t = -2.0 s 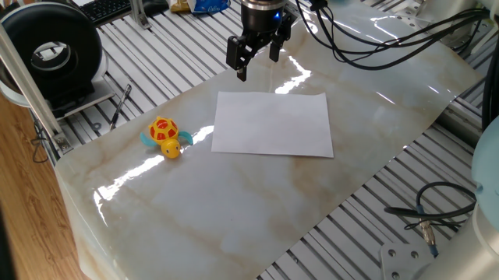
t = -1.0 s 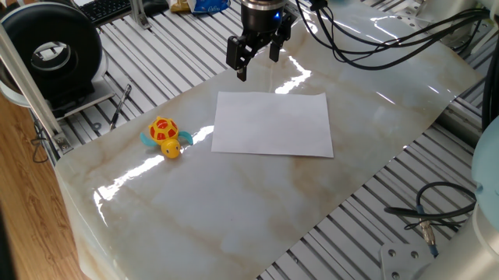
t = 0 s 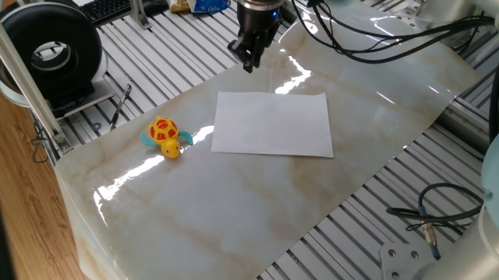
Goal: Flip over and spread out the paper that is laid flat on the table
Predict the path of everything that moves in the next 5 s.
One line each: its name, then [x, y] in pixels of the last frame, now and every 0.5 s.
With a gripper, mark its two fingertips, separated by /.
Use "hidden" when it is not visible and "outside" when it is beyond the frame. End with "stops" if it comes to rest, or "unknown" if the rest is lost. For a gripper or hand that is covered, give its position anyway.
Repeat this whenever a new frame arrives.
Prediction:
gripper: [247, 70]/[255, 64] [265, 79]/[280, 65] [280, 82]/[294, 70] [298, 83]/[311, 69] [306, 79]/[317, 65] [305, 78]/[315, 67] [303, 86]/[315, 73] [305, 87]/[318, 75] [312, 89]/[326, 78] [314, 90]/[326, 79] [319, 92]/[331, 81]

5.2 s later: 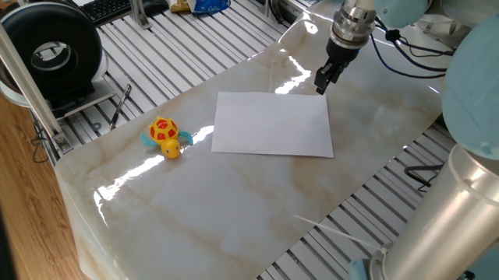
gripper: [320, 92]/[331, 82] [320, 95]/[331, 85] [318, 97]/[329, 87] [319, 98]/[329, 88] [317, 101]/[327, 92] [316, 102]/[327, 93] [316, 103]/[326, 94] [317, 102]/[327, 94] [318, 102]/[327, 94] [316, 103]/[326, 94] [313, 103]/[323, 95]

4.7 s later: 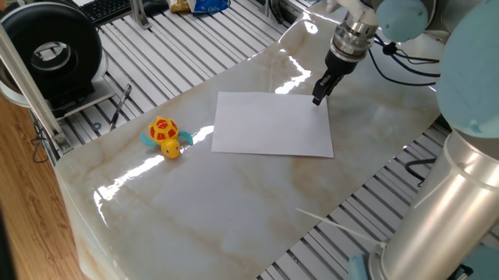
white paper sheet: [272, 124] [272, 124] [271, 125] [273, 125] [279, 123] [284, 120] [304, 110] [311, 104] [326, 98] [333, 97] [341, 95]
gripper: [315, 103]/[325, 94] [312, 104]/[322, 95] [316, 100]/[317, 100] [319, 98]/[319, 98] [326, 89]/[326, 88] [327, 80]/[327, 80] [343, 67]/[343, 67] [344, 60]/[344, 60] [360, 49]/[360, 49] [358, 47]/[359, 47] [367, 47]/[367, 47]

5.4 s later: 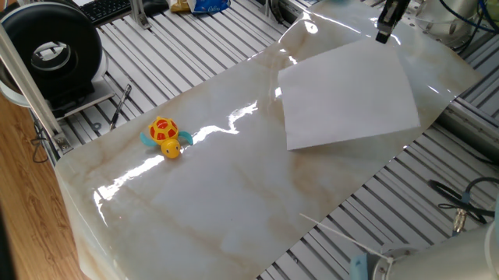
white paper sheet: [347, 94] [346, 89] [358, 82] [365, 76] [354, 78] [349, 79] [340, 72] [333, 66] [330, 66] [315, 63] [308, 63]
gripper: [381, 41]/[381, 40] [378, 35]/[378, 35] [395, 19]/[395, 19] [399, 11]/[399, 10] [387, 21]/[387, 21] [385, 21]/[386, 21] [371, 14]/[371, 13] [367, 17]/[367, 16] [362, 17]/[362, 16] [340, 18]/[340, 18] [335, 17]/[336, 17]

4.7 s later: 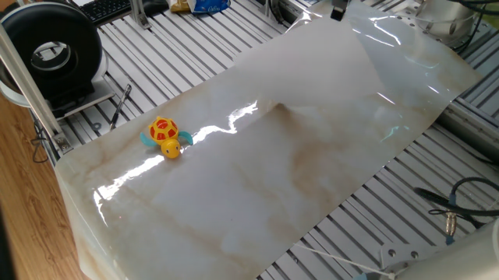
white paper sheet: [310, 63] [306, 63] [299, 65] [295, 66] [299, 64] [305, 59] [312, 53] [317, 47] [317, 41] [308, 42] [301, 46]
gripper: [337, 18]/[337, 17] [333, 17]/[333, 17] [326, 20]/[326, 20] [323, 21]/[323, 21] [326, 18]/[327, 18] [335, 10]/[336, 10] outside outside outside outside outside

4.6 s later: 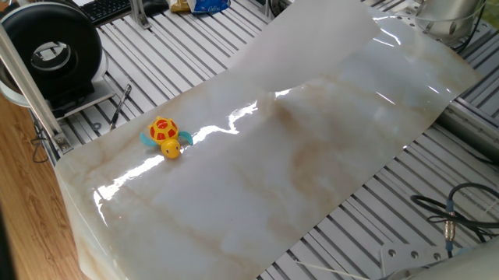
white paper sheet: [306, 42] [300, 47] [294, 52] [289, 56] [284, 61] [311, 93] stops
gripper: outside outside [317, 6]/outside [308, 21]/outside [305, 25]/outside [304, 25]/outside [308, 21]/[313, 6] [310, 23]/[310, 22] [317, 21]/[317, 21] [300, 33]/[300, 33] [302, 41]/[302, 41]

